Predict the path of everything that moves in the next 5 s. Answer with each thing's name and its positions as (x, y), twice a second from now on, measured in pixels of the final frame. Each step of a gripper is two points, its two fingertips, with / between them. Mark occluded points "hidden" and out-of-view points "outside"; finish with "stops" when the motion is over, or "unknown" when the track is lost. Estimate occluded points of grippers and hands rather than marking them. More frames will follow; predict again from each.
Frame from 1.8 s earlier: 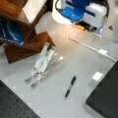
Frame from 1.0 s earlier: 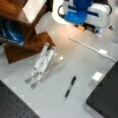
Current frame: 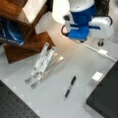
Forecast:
gripper: (84, 42)/(100, 45) (84, 50)/(99, 52) (83, 57)/(98, 58) (84, 65)/(97, 65) (84, 73)/(96, 73) (89, 77)/(101, 76) (91, 77)/(102, 76) (94, 78)/(104, 76) (96, 78)/(107, 75) stops

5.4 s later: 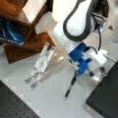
black box lid with white tab: (107, 94) (107, 94) (107, 94) (107, 94) (107, 93) (109, 91) (110, 91) (113, 93) (116, 96) hidden hidden
gripper: (97, 78)/(106, 76) (99, 78)/(102, 77) (100, 78)/(101, 78) (101, 78)/(102, 78) (104, 76)/(105, 75) (108, 72)/(109, 71) (112, 72)/(113, 70) outside outside outside outside

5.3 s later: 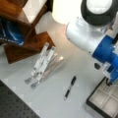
gripper: outside outside outside outside outside outside outside outside outside outside (110, 37)/outside

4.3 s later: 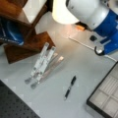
gripper: outside (112, 41)/outside (111, 33)/outside (111, 30)/outside (112, 28)/outside (109, 28)/outside (107, 27)/outside (109, 28)/outside (114, 30)/(115, 30) (114, 33)/(114, 33) (113, 39)/(113, 39)

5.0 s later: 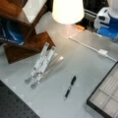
gripper: (113, 39)/(113, 39) (111, 44)/(111, 44) (109, 48)/(109, 48) (104, 50)/(104, 50) (102, 52)/(102, 52) (104, 53)/(104, 53) (105, 49)/(105, 49) (108, 47)/(108, 47) (109, 50)/(109, 50) (108, 53)/(108, 53) (106, 55)/(106, 55)

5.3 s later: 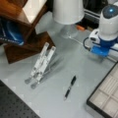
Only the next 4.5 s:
gripper: (106, 55)/(106, 55) (104, 53)/(104, 53) (107, 46)/(107, 46) (111, 35)/(111, 35) (106, 32)/(114, 35) (98, 33)/(113, 38) (96, 33)/(111, 39) (92, 31)/(107, 37) (84, 34)/(100, 41) unknown

